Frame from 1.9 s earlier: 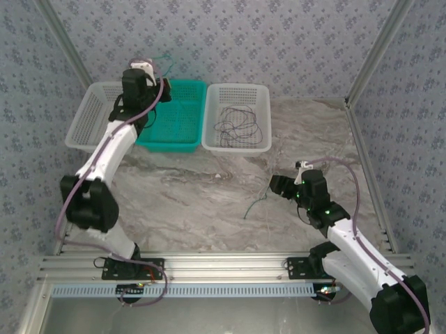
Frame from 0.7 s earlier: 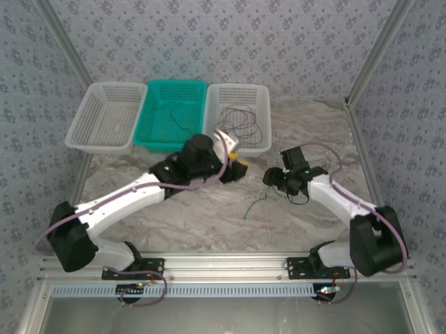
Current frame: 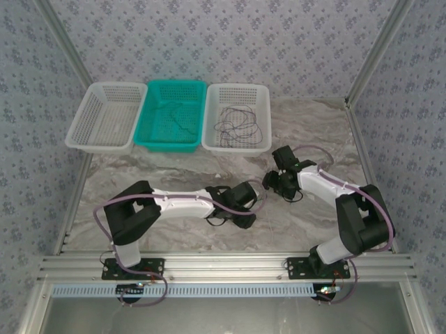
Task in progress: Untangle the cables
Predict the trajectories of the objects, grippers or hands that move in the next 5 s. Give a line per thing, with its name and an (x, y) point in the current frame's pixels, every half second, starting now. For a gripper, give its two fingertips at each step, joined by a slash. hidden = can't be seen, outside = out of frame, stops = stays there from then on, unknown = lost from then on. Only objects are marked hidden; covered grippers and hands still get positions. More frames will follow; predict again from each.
green cable: (266, 197) (266, 195) (266, 192) (257, 184) (242, 175) (235, 168) (234, 159) (214, 152) (217, 146) (216, 132) (200, 112)
white cable: (266, 196) (270, 199) (274, 202) (258, 196) (240, 186) (236, 180) (236, 176) (220, 175) (223, 174) (226, 177) (229, 177)
long white cable: (268, 185) (271, 189) (275, 193) (262, 189) (255, 179) (256, 173) (255, 171) (248, 168) (251, 167) (253, 167) (256, 167)
short white cable: (267, 182) (270, 187) (273, 192) (263, 189) (256, 179) (256, 174) (255, 172) (251, 169) (254, 167) (256, 166) (259, 165)
robot's left gripper: (239, 211)/(250, 219) (244, 215)/(244, 216) (244, 194)/(244, 194) (221, 169)/(222, 169) (211, 166)/(212, 166) (209, 168)/(210, 168) (200, 160)/(201, 160) (171, 144)/(171, 144) (181, 139)/(181, 139) (175, 137)/(175, 137) (142, 99)/(143, 99)
robot's right gripper: (266, 186)/(281, 193) (268, 186)/(282, 193) (283, 192)/(297, 201) (286, 177)/(302, 185) (258, 175)/(274, 177) (244, 194)/(263, 191) (264, 183)/(269, 184) (291, 184)/(298, 187) (235, 173)/(253, 168) (239, 176)/(244, 175) (252, 179)/(270, 179)

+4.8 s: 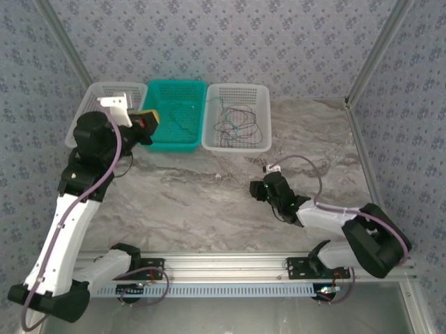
green cable: (213, 112) (181, 111) (170, 114) (174, 118) stops
white cable: (229, 177) (229, 177) (229, 177) (229, 177) (229, 177) (228, 176) (224, 173) (220, 170) (184, 137) (148, 103) (116, 118)
short white cable: (259, 165) (259, 165) (259, 165) (259, 165) (259, 165) (260, 166) (261, 170) (263, 174) stops
robot's left gripper: (155, 113)/(155, 113) (126, 96)/(126, 96) (134, 106)/(148, 99) (172, 127)/(188, 128) (208, 176)/(223, 177) (218, 178)/(220, 178) (225, 169)/(226, 169) (216, 162)/(217, 162) (164, 134)/(164, 134) (111, 80)/(112, 80) (73, 80)/(73, 79)
robot's right gripper: (253, 183)/(263, 183) (260, 178)/(280, 177) (264, 181)/(284, 182) (268, 173)/(288, 179) (265, 179)/(283, 188) (266, 177)/(284, 187) (251, 180)/(271, 186) (257, 185)/(274, 189) (282, 185)/(299, 194) (271, 173)/(291, 181) (272, 175)/(292, 182)

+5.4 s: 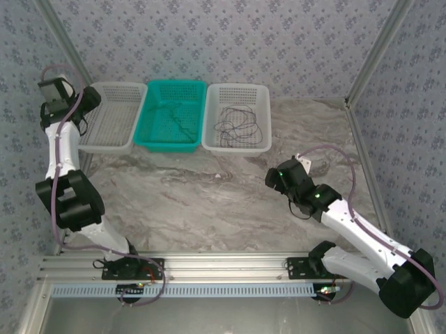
long white cable: (261, 171) (261, 171) (261, 171) (249, 171) (236, 171) (212, 168) (189, 166) (182, 166) (179, 166) (166, 163) (146, 135)
short white cable: (263, 174) (263, 174) (263, 174) (259, 176) (255, 179) (249, 182) (232, 183) (214, 182) (209, 179) (209, 176) (212, 159)
robot's left gripper: (80, 104)/(93, 94) (148, 110)/(162, 110) (195, 186)/(207, 187) (215, 189)/(221, 190) (221, 179)/(221, 179) (206, 156)/(207, 156) (164, 146)/(164, 146) (170, 147)/(170, 147) (160, 148)/(161, 148) (128, 148)/(129, 148) (104, 96)/(105, 96)
robot's right gripper: (273, 175)/(294, 182) (272, 177)/(293, 185) (269, 178)/(289, 185) (268, 178)/(289, 185) (259, 180)/(280, 187) (258, 188)/(278, 194) (281, 188)/(300, 198) (223, 188)/(242, 181) (238, 188)/(239, 188) (287, 193)/(288, 194) (297, 193)/(300, 195)

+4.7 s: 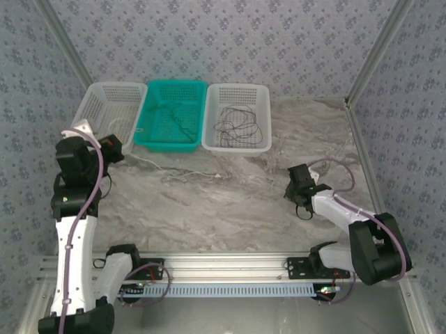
long white cable: (160, 161) (137, 117) (129, 110) (122, 103) (116, 100) (118, 109) (119, 117) stops
short white cable: (208, 175) (215, 149) (217, 155) (220, 161) (222, 166) (222, 166) (222, 166) (222, 166) (222, 166) (221, 164) (219, 157)
robot's left gripper: (115, 137)/(115, 137) (88, 60)/(89, 60) (78, 21)/(79, 21) outside (42, 10)/(43, 10) (99, 72)/(100, 72) (89, 82)/(109, 77) (157, 101)/(175, 98) (210, 162)/(227, 164) (215, 169)/(231, 172) (212, 162)/(224, 163)
robot's right gripper: (295, 193)/(297, 194) (299, 194)/(302, 196) (290, 182)/(299, 187) (284, 186)/(294, 190) (281, 189)/(291, 193) (274, 188)/(285, 191) (277, 186)/(289, 190) (291, 179)/(303, 185) (295, 193)/(301, 196) (278, 173)/(278, 173) (243, 161)/(243, 161)

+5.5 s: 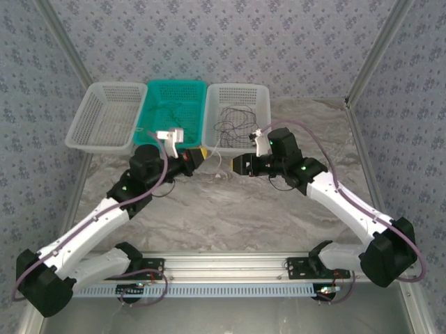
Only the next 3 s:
short white cable: (216, 151) (168, 135) (121, 120) (108, 122) (111, 129) stops
robot's left gripper: (205, 149)/(205, 149) (124, 61)/(125, 61) (75, 55)/(76, 55) (89, 98)/(98, 92) (110, 128)/(125, 125) (122, 185)/(147, 179) (118, 176)/(143, 170)
robot's right gripper: (231, 165)/(238, 164) (235, 160)/(243, 159) (242, 162)/(252, 161) (248, 162)/(258, 162) (280, 159)/(301, 159) (316, 165)/(338, 172) (304, 162)/(328, 166)

